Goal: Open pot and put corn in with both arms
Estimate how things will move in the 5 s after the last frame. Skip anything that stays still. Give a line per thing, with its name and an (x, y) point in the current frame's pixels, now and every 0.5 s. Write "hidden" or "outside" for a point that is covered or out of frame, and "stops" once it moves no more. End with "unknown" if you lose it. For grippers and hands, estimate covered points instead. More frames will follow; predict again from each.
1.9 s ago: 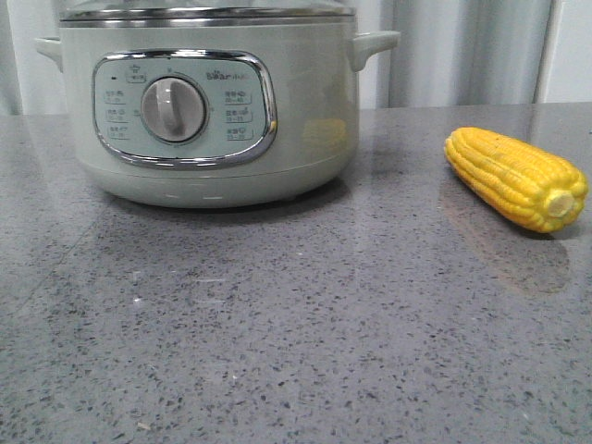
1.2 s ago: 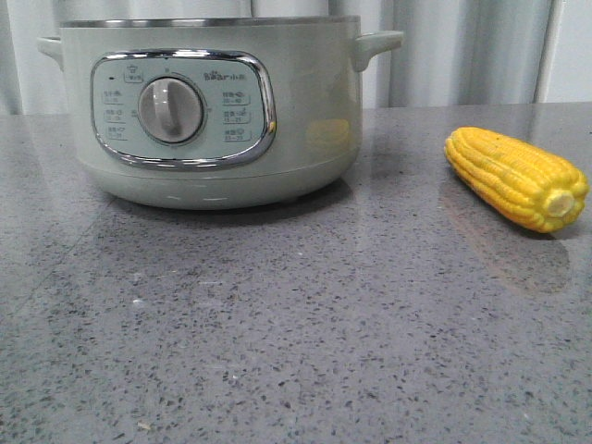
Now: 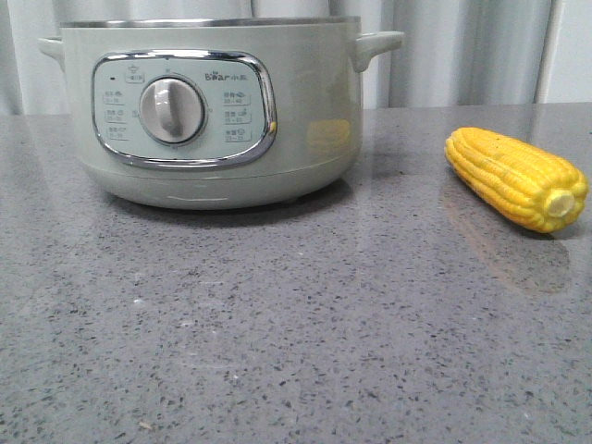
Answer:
yellow corn cob: (516, 179) (516, 179) (516, 179) (516, 179) hidden hidden (262, 9) hidden hidden hidden hidden

